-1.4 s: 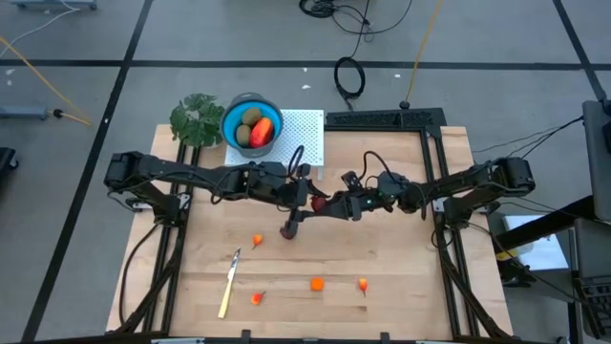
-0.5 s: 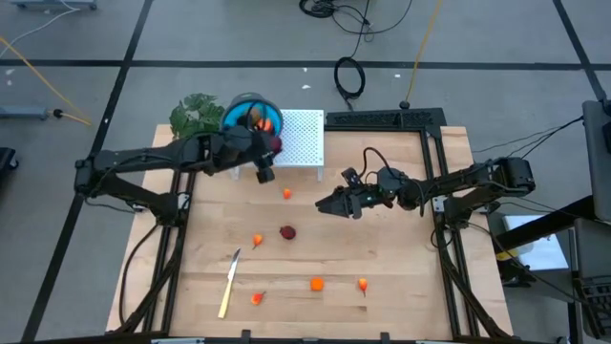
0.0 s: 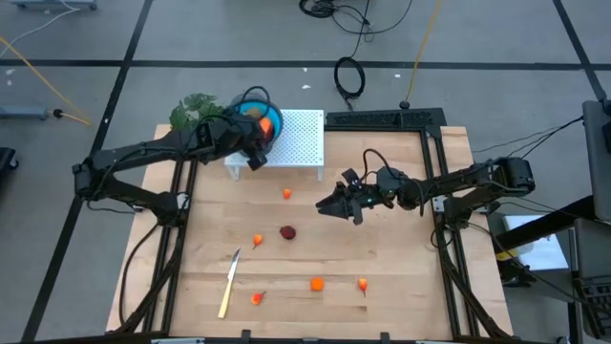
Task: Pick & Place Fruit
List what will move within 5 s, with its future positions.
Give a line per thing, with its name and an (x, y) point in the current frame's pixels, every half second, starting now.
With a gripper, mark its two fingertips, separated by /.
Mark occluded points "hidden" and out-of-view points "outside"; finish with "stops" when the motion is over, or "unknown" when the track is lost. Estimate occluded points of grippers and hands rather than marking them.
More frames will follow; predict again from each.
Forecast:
robot's left gripper: (258, 126)/(265, 138) (250, 127)/(259, 136) (239, 121)/(249, 129) (233, 120)/(244, 128) (232, 119)/(243, 127) (231, 113)/(242, 123) (230, 116)/(234, 120) (237, 151)/(237, 151) (250, 183)/(250, 183) (257, 223)/(257, 223) (261, 233)/(261, 233)
robot's right gripper: (318, 210)/(316, 206) (317, 208)/(316, 208) (316, 208)/(316, 208) (316, 203)/(316, 203) (316, 203)/(316, 203) (316, 203)/(316, 203) (317, 209)/(317, 209) (318, 224)/(318, 224) (321, 240)/(321, 240) (323, 248)/(323, 248) (320, 235)/(320, 235)

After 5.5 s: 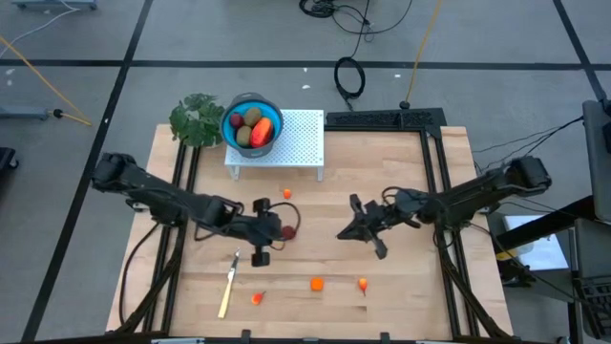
robot's left gripper: (283, 236)/(283, 236) (297, 237)/(297, 237) (300, 232)/(300, 233) (298, 219)/(301, 231) (295, 223)/(293, 239) (291, 224)/(288, 240) (291, 225)/(288, 241) (290, 226)/(289, 239) (296, 228)/(297, 240) (323, 245)/(322, 256) (336, 267)/(329, 274)
robot's right gripper: (337, 238)/(337, 238) (370, 236)/(370, 236) (380, 228)/(380, 228) (382, 224)/(382, 224) stops

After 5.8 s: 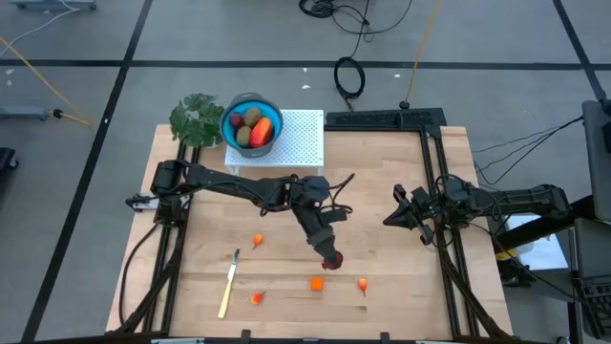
dark red bumpy fruit: (333, 260) (328, 261) (319, 245) hidden hidden hidden hidden hidden hidden hidden hidden
robot's left gripper: (338, 266)/(339, 268) (332, 265)/(334, 269) (325, 246)/(324, 257) (309, 200)/(310, 213) (286, 141)/(291, 154) (256, 104)/(265, 114) (243, 109)/(253, 116) (250, 115)/(260, 123) (251, 115)/(260, 123) (247, 118)/(257, 127) (247, 116)/(260, 129)

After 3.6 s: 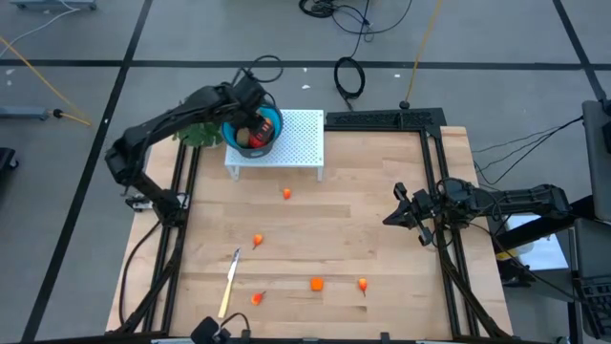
robot's left gripper: (251, 116)/(260, 123) (251, 115)/(259, 123) (247, 118)/(258, 128) (247, 116)/(260, 128) (251, 126)/(261, 138) (265, 170)/(270, 179) (261, 207)/(266, 215) (259, 230)/(265, 237) (255, 231)/(264, 240) (245, 228)/(260, 241) (246, 233)/(260, 245)

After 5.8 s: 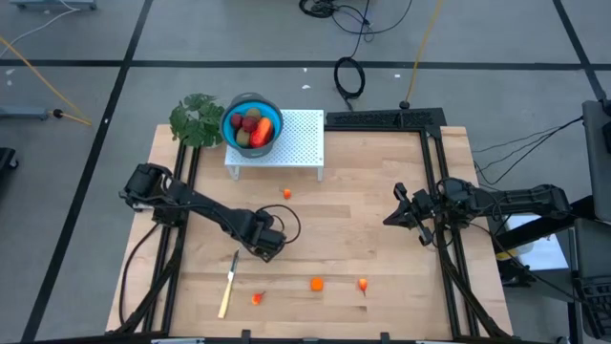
small orange cherry: hidden hidden hidden (280, 209) (277, 218) (275, 227) (272, 236) (273, 217) (273, 163) (265, 146) (292, 167)
robot's left gripper: (249, 234)/(259, 244) (251, 236)/(256, 242) (255, 233)/(260, 237) (283, 209)/(286, 213) (300, 210)/(300, 216) (292, 224)/(288, 234) (280, 233)/(276, 244) (287, 215)/(283, 226) (278, 157)/(275, 160) (272, 144)/(269, 145) (298, 165)/(299, 168)

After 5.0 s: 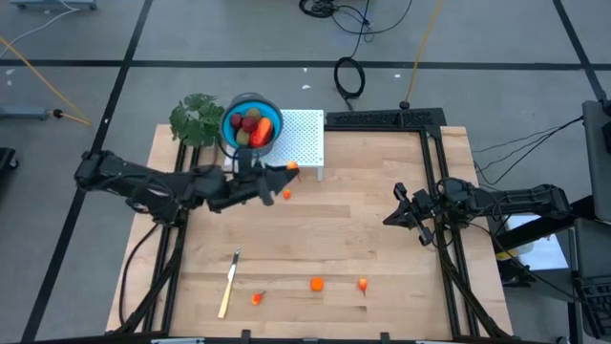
small orange cherry: (292, 167) (284, 140) (274, 115) (269, 115) (264, 116) (260, 115) (259, 115) hidden hidden hidden (264, 113)
robot's left gripper: (298, 165)/(299, 168) (288, 138)/(292, 140) (276, 114)/(281, 116) (259, 105)/(265, 108) (262, 114)/(267, 116) (258, 114)/(263, 117) (258, 115)/(264, 119) (258, 106)/(268, 112) (284, 124)/(289, 130) (294, 162)/(294, 162) (290, 201)/(291, 202)

